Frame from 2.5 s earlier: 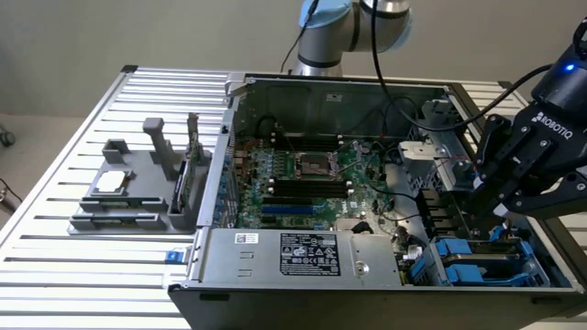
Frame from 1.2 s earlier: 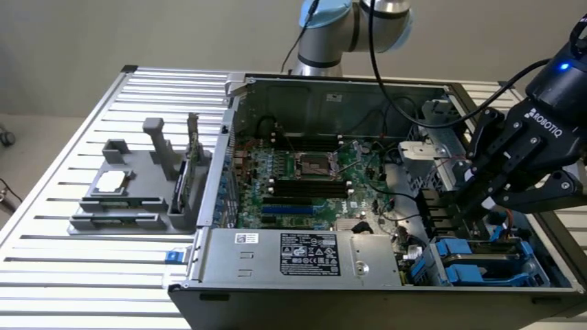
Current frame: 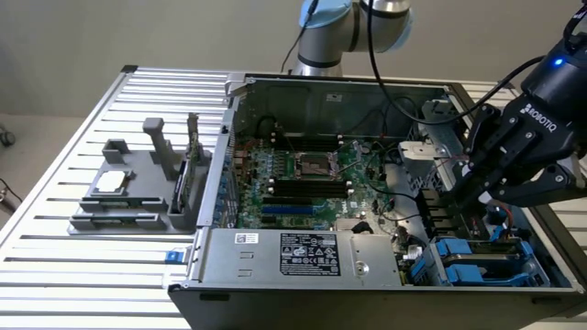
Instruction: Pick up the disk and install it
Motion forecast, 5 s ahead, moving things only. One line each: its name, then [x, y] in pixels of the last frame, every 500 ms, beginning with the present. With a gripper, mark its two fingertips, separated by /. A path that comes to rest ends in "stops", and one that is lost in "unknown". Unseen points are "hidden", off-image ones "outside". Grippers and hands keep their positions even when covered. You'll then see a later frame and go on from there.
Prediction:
gripper: [460, 218]/[452, 205] [466, 214]/[458, 201] [481, 214]/[473, 201] [485, 216]/[477, 202] [487, 218]/[478, 204] [488, 219]/[479, 206] [489, 221]/[480, 207] [488, 224]/[480, 210] [489, 226]/[480, 213] [490, 229]/[481, 216] [487, 229]/[483, 222]

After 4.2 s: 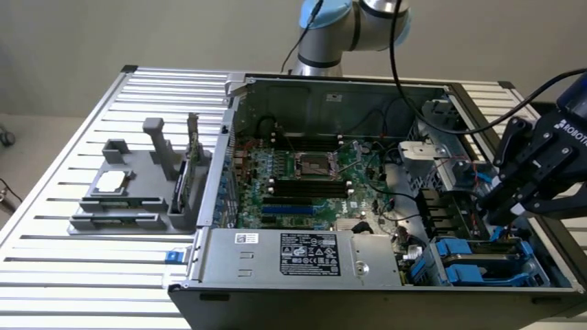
gripper: [489, 227]/[481, 214] [490, 230]/[482, 217] [486, 229]/[484, 224] [486, 232]/[483, 228] [484, 233]/[482, 228] [483, 234]/[481, 229] [484, 236]/[481, 231] [484, 238]/[482, 234] stops

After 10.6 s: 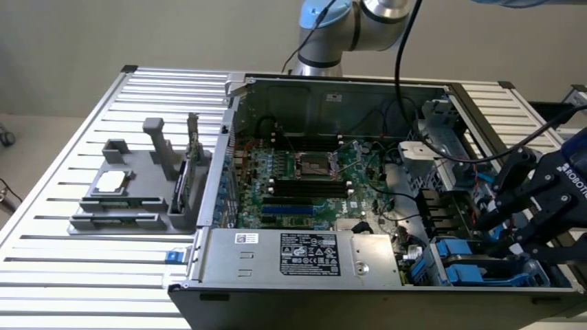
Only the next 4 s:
gripper: [486, 255]/[476, 234] [492, 253]/[480, 228] [492, 256]/[480, 230] [480, 250]/[474, 238] [460, 244]/[460, 243] [444, 236]/[444, 235] [436, 226]/[436, 226] [442, 223]/[442, 223] [450, 224]/[450, 223]

